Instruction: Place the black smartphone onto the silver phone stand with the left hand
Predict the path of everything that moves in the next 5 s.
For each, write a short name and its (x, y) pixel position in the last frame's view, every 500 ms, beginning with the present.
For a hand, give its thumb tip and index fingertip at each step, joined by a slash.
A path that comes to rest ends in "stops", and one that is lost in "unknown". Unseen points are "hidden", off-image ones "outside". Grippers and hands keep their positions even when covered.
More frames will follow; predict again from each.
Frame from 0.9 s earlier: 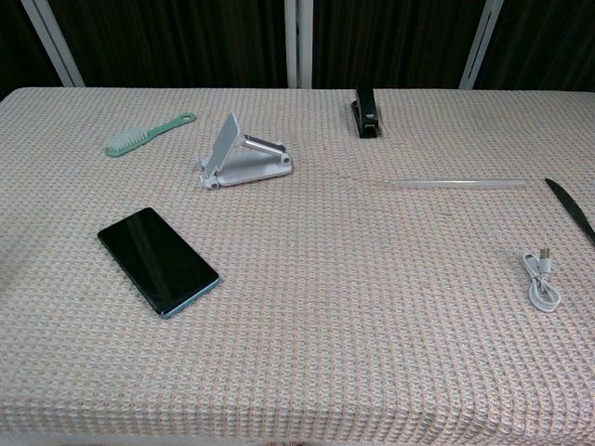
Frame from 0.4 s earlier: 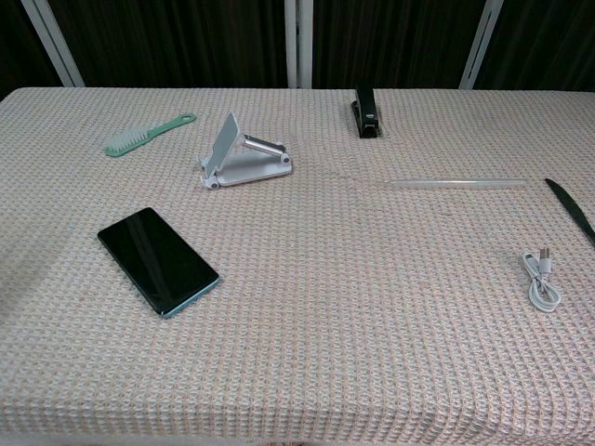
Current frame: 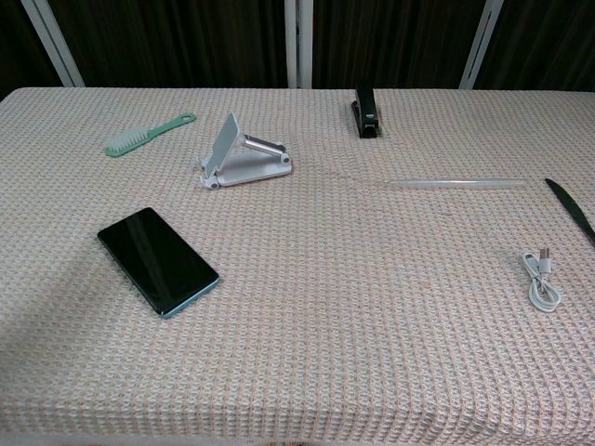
black smartphone: (158, 261) (158, 261) (158, 261) (158, 261) (160, 259) (160, 245) (146, 185) (115, 105) (167, 95) (197, 105) (208, 114)
left robot hand: outside (122, 300)/(226, 208) (120, 308)/(214, 240) (128, 308)/(209, 256) (143, 300)/(208, 254) (147, 281)/(203, 232) (141, 208)/(172, 158) (118, 105)/(114, 82) (175, 81)/(167, 61) (207, 91)/(197, 69) (220, 102)/(208, 80)

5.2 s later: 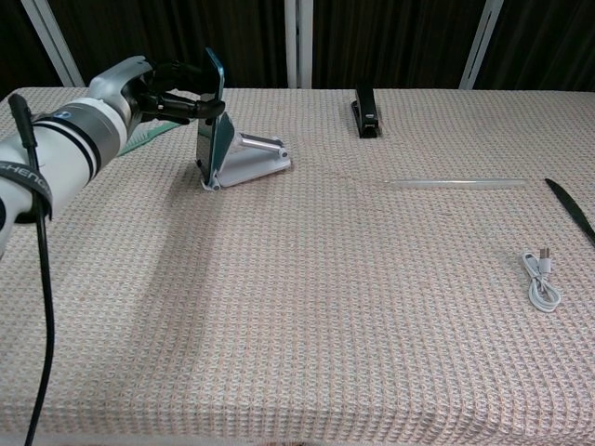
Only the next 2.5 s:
black smartphone: (210, 118) (212, 120) (216, 122) (223, 127) (232, 127) (233, 127)
left robot hand: (222, 107)/(209, 85) (225, 108)/(212, 85) (229, 110)/(216, 88) (237, 118)/(226, 95) (231, 127)/(221, 100) (210, 108)/(191, 70)

